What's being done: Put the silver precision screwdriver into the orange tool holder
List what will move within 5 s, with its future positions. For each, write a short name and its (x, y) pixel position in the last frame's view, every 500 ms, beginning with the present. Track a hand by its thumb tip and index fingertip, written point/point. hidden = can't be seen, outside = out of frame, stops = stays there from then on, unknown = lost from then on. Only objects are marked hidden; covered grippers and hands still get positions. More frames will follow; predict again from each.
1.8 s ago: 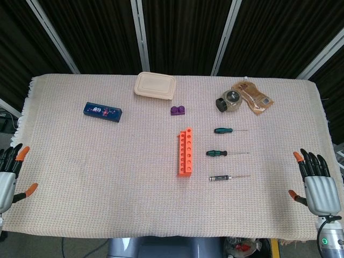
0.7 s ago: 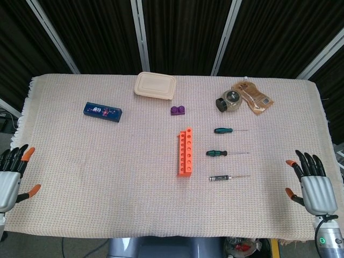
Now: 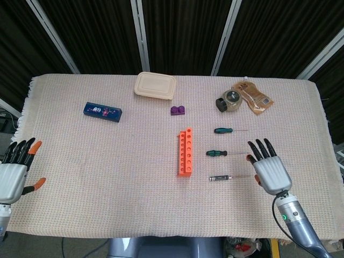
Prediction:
silver precision screwdriver: (226, 178) (226, 178) (226, 178) (226, 178) (226, 178) (226, 177) (226, 177) (224, 175) (222, 168) (220, 159) (213, 154)
left robot hand: (45, 179)/(41, 142) (46, 173)/(42, 135) (46, 170)/(42, 132) (46, 167)/(42, 130) (44, 167)/(39, 129) (43, 167)/(37, 129) (43, 167)/(38, 129) (43, 168)/(38, 130) (46, 169)/(42, 132) (53, 171)/(51, 134) (58, 172)/(58, 136)
right robot hand: (255, 176)/(248, 159) (227, 173)/(221, 163) (219, 176)/(215, 165) (213, 178)/(209, 168) (211, 180)/(208, 171) (211, 180)/(206, 172) (211, 180)/(207, 173) (213, 180)/(209, 172) (215, 174)/(212, 166) (216, 163)/(217, 155) (213, 157)/(215, 149)

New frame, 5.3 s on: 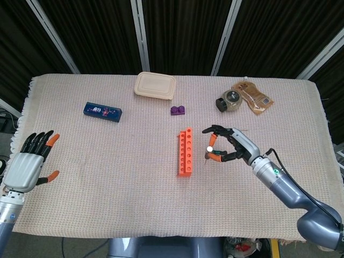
silver precision screwdriver: (208, 153) (196, 148) (193, 149) (191, 151) (190, 153) (191, 154) (191, 156) stops
right robot hand: (209, 155)/(211, 146) (197, 149)/(199, 141) (194, 150)/(196, 141) (192, 151)/(194, 143) (191, 152)/(193, 144) (191, 154)/(193, 146) (191, 156)/(193, 149) (189, 160)/(191, 152) stops

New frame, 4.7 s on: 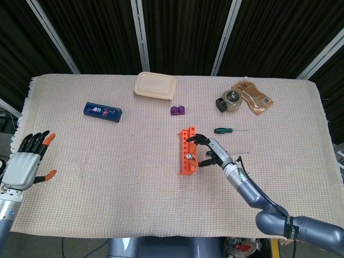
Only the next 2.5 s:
left robot hand: (56, 171)/(54, 134) (55, 171)/(54, 134) (54, 172)/(52, 135) (53, 171)/(51, 135) (51, 171)/(47, 134) (52, 178)/(48, 141)
right robot hand: (189, 160)/(191, 153) (190, 160)/(192, 153) (191, 157)/(191, 150) (191, 160)/(187, 141) (200, 161)/(202, 123) (247, 150)/(249, 120)

